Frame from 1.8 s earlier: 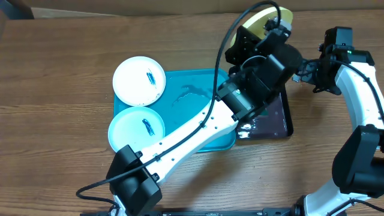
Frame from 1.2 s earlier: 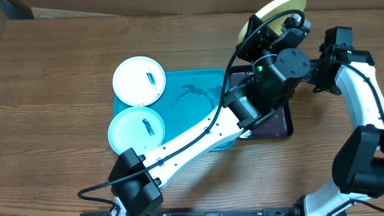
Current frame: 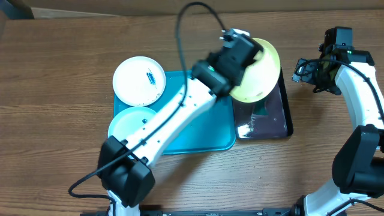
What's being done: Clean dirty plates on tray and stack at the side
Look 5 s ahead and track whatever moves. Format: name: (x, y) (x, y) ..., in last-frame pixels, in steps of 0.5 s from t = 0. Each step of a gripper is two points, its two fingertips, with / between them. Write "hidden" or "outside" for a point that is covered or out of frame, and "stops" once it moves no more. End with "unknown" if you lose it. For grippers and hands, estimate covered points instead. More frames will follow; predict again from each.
yellow plate: (254, 71) (201, 49) (114, 61) (76, 80) (80, 92) (80, 95) stops
robot's left gripper: (223, 62)/(223, 62) (167, 58)/(167, 58) (87, 80)/(87, 80) (52, 97)/(52, 97) (58, 109)/(66, 101) (85, 89)/(97, 78) (124, 85)/(142, 78) (110, 82)/(126, 76) (110, 86)/(121, 82) (110, 91)/(120, 88) (117, 94)/(119, 93)

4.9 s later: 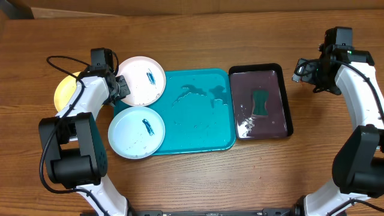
pale pink plate: (139, 81) (151, 85) (168, 91) (187, 100) (191, 101) stops
robot's left gripper: (115, 95)/(119, 93) (124, 94)/(124, 94) (144, 97)/(144, 97) (163, 105)/(166, 104) (161, 102)/(166, 101) (166, 100)/(167, 100) (167, 103)/(167, 103) stops
robot's right gripper: (297, 77)/(326, 86) (297, 77)/(326, 86) (297, 77)/(326, 86) (297, 77)/(326, 86) (297, 77)/(326, 86) (297, 77)/(326, 86) (297, 77)/(326, 86) (278, 87)/(297, 95) (253, 101)/(272, 103) (251, 111)/(269, 112) (258, 115)/(262, 115)

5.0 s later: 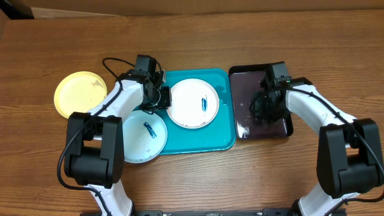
robot's right gripper: (258, 115)/(262, 115) (249, 110)/(270, 112) (253, 109)/(268, 110) (252, 108)/(266, 108) (255, 108)/(264, 108) (256, 108)/(262, 108) (261, 101)/(261, 101) (262, 106)/(263, 106) (262, 105)/(262, 105) stops

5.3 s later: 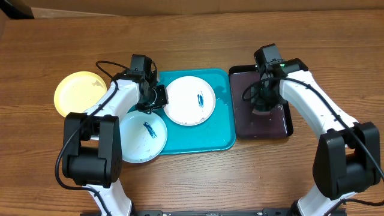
green sponge: (261, 100) (259, 99) (260, 89) (260, 92) (258, 100) (250, 74) (214, 80) (202, 101) stops
robot's right gripper: (262, 101)/(262, 101) (262, 104)/(262, 104) (261, 91)/(261, 91) (261, 93)/(261, 93) (257, 101)/(257, 101) (253, 75)/(253, 75) (207, 81)/(207, 81) (208, 97)/(208, 97) (210, 99)/(210, 99) (211, 101)/(211, 101) (205, 102)/(205, 102)

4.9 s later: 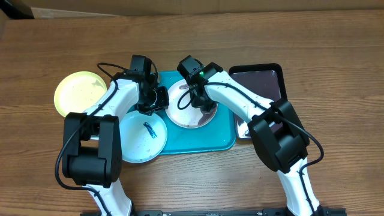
green sponge: (205, 101) (191, 99) (193, 92) (229, 80) (213, 81) (197, 95) (184, 100) (183, 100) (180, 102) (178, 103) (177, 105)
robot's right gripper: (207, 102)/(207, 102) (187, 104)/(187, 104) (192, 92)/(192, 92) (236, 81)/(236, 81) (212, 82)/(212, 82) (196, 97)/(196, 97) (185, 101)/(185, 101) (185, 100)/(185, 100) (180, 105)/(180, 105) (177, 106)/(177, 106) (176, 106)/(176, 106)

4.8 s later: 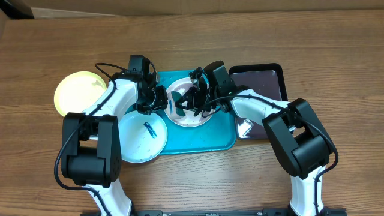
pale pink plate: (190, 102) (190, 102) (190, 102) (190, 102) (190, 102) (190, 102) (190, 102) (190, 102) (191, 103) (193, 104) (194, 87)
green sponge: (176, 104) (179, 106) (183, 107) (193, 97) (232, 96) (248, 97) (257, 98) (265, 98) stops
robot's left gripper: (165, 106)/(165, 106) (165, 106)/(165, 106) (165, 106)/(165, 106) (165, 106)/(165, 106) (165, 106)/(165, 106) (165, 106)/(165, 106) (165, 106)/(165, 106) (165, 106)/(165, 106) (164, 107)/(167, 106) (169, 107)/(169, 107) (167, 87)/(167, 87)
robot's right gripper: (177, 105)/(177, 105) (178, 107)/(178, 107) (185, 108)/(185, 108) (196, 96)/(196, 96) (235, 96)/(235, 96) (265, 99)/(265, 99) (269, 98)/(269, 98) (259, 102)/(276, 99) (295, 64)/(324, 72) stops

